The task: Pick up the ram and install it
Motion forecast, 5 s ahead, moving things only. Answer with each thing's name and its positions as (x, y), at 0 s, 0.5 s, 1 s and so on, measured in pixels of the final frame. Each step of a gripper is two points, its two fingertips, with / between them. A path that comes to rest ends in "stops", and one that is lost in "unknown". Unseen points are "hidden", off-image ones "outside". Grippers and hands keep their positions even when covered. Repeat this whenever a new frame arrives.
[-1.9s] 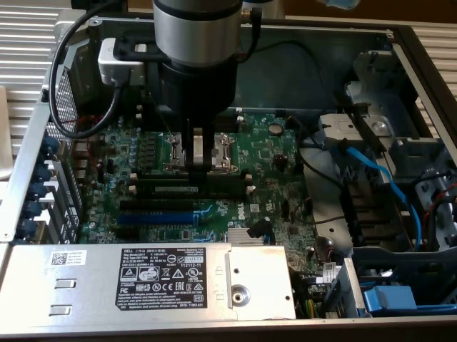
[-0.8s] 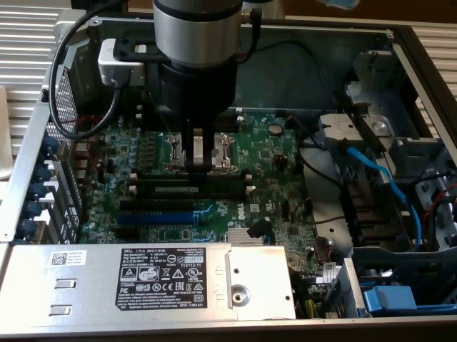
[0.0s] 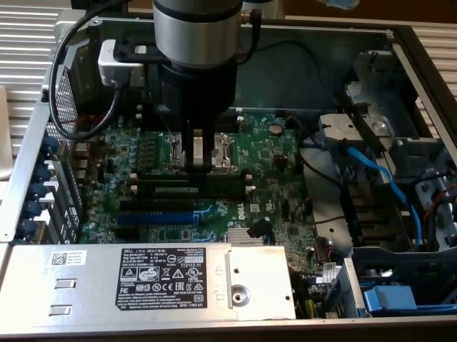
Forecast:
gripper: (198, 188)/(198, 188) (198, 189)/(198, 189) (198, 189)/(198, 189) (198, 189)/(198, 189) (197, 189)/(197, 189) (197, 189)/(197, 189) (197, 185)/(197, 185) (197, 178)/(197, 178) stops

